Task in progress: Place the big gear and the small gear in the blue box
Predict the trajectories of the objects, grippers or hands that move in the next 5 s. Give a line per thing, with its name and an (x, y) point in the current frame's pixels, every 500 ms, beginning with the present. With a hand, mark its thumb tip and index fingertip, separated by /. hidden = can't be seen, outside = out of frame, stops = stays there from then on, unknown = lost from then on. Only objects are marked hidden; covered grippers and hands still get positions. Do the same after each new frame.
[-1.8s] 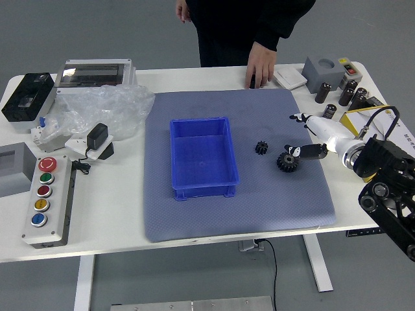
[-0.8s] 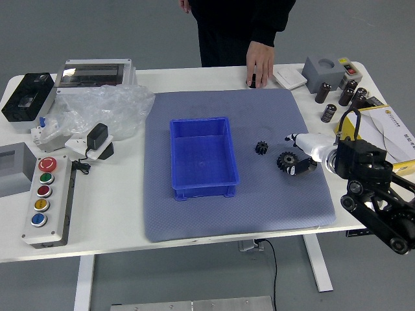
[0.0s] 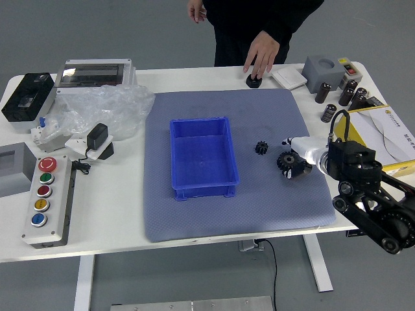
big black gear: (287, 162) (287, 162) (287, 162) (288, 163) (287, 161) (287, 152) (275, 131) (238, 128) (200, 145) (200, 161) (202, 158)
white robot hand: (285, 174)/(282, 143) (285, 174)/(283, 144) (285, 175)/(284, 148) (286, 175)/(287, 151) (283, 171)/(287, 150) (283, 162)/(288, 140) (271, 143)/(277, 119) (235, 141)/(239, 116) (197, 153)/(199, 124) (200, 147)/(204, 107) (220, 132)/(229, 97)
human hand on the left: (197, 23)/(204, 19) (209, 21)/(213, 19) (211, 22)/(215, 19) (208, 24)/(214, 22) (205, 23)/(214, 20) (205, 25)/(214, 19) (207, 27)/(213, 22) (206, 27)/(212, 23) stops
human hand on the right: (252, 67)/(244, 72) (251, 68)/(239, 74) (250, 72)/(243, 77) (251, 73)/(246, 78) (252, 73)/(248, 78) (253, 70)/(248, 75) (254, 71)/(247, 76) (252, 68)/(244, 71) (251, 62)/(240, 61) (253, 65)/(243, 67) (252, 68)/(243, 74)

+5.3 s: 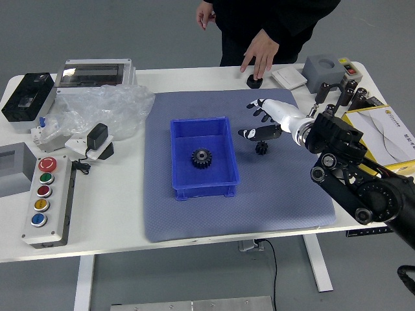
white robot hand: (239, 132)/(247, 107) (250, 146)/(256, 130) (253, 152)/(258, 136) (251, 156)/(255, 140) (255, 156)/(256, 140) (259, 155)/(258, 140) (262, 154)/(261, 141) (264, 151)/(263, 139) (265, 149)/(264, 135) (262, 153)/(263, 131) (258, 156)/(262, 135)
human hand on the left: (204, 29)/(213, 22) (203, 30)/(212, 23) (204, 30)/(212, 23) (205, 29)/(213, 21) (207, 28)/(214, 21) (214, 24)/(219, 19) (215, 26)/(219, 22) (198, 33)/(205, 27) outside outside outside
human hand on the right: (251, 65)/(241, 72) (253, 67)/(244, 76) (250, 65)/(239, 71) (249, 64)/(237, 69) (244, 64)/(232, 70) (236, 65)/(232, 84) (237, 68)/(230, 87) (240, 72)/(229, 88) stops

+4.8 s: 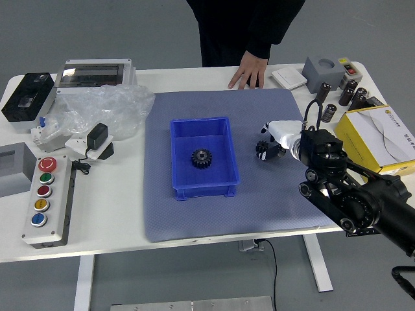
small black gear: (262, 148) (262, 148) (261, 148) (262, 145) (268, 133) (271, 109) (234, 119) (219, 135) (222, 172) (217, 181) (217, 181)
white robot hand: (258, 155)/(262, 132) (257, 157)/(263, 140) (261, 157)/(263, 141) (261, 154)/(263, 138) (267, 143)/(270, 126) (270, 121)/(274, 102) (235, 131)/(236, 111) (220, 146)/(221, 127) (217, 143)/(223, 104) (252, 112)/(265, 77) (291, 89)/(309, 62)

